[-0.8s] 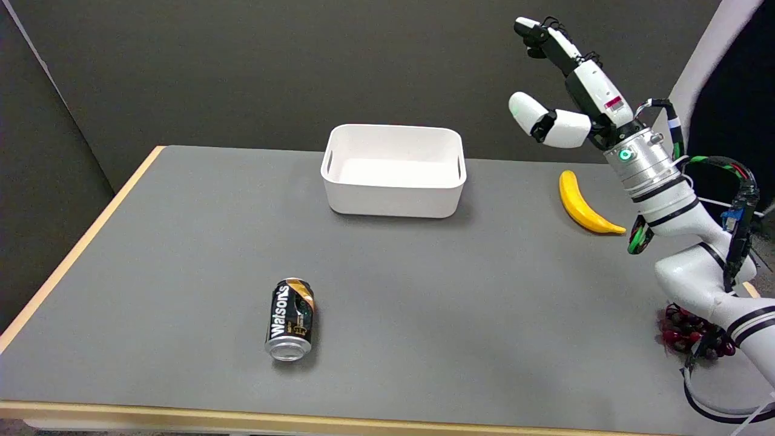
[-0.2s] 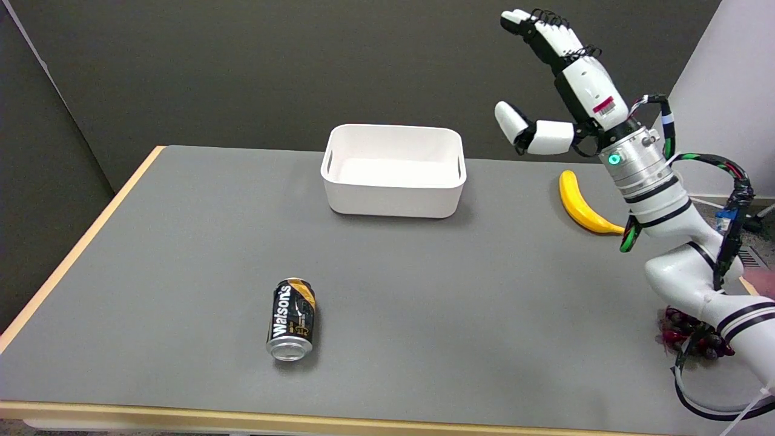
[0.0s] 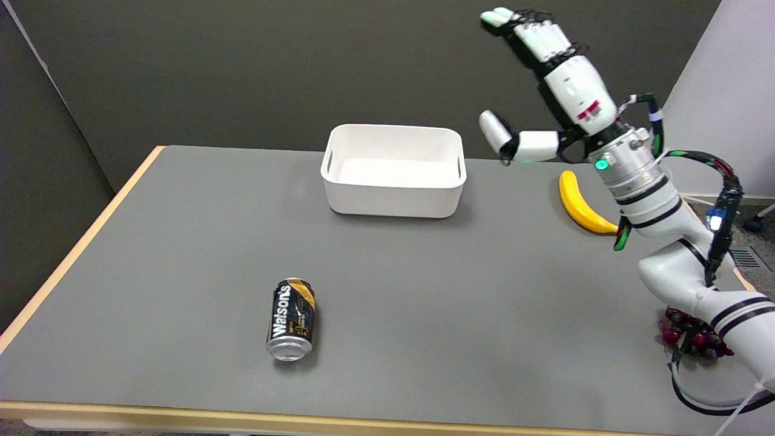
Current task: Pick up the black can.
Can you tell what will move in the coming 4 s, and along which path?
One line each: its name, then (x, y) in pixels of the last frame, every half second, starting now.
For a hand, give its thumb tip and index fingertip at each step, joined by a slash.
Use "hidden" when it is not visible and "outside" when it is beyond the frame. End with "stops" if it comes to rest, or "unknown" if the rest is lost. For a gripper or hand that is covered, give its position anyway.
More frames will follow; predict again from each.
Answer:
white five-fingered robot hand: (483, 115)/(482, 18) (427, 187)/(391, 88) (408, 265)/(344, 191) (387, 300)/(308, 249) (360, 318)/(277, 273) (332, 336)/(246, 296) (313, 346)/(226, 311) (305, 346)/(223, 316) (301, 337)/(240, 321)

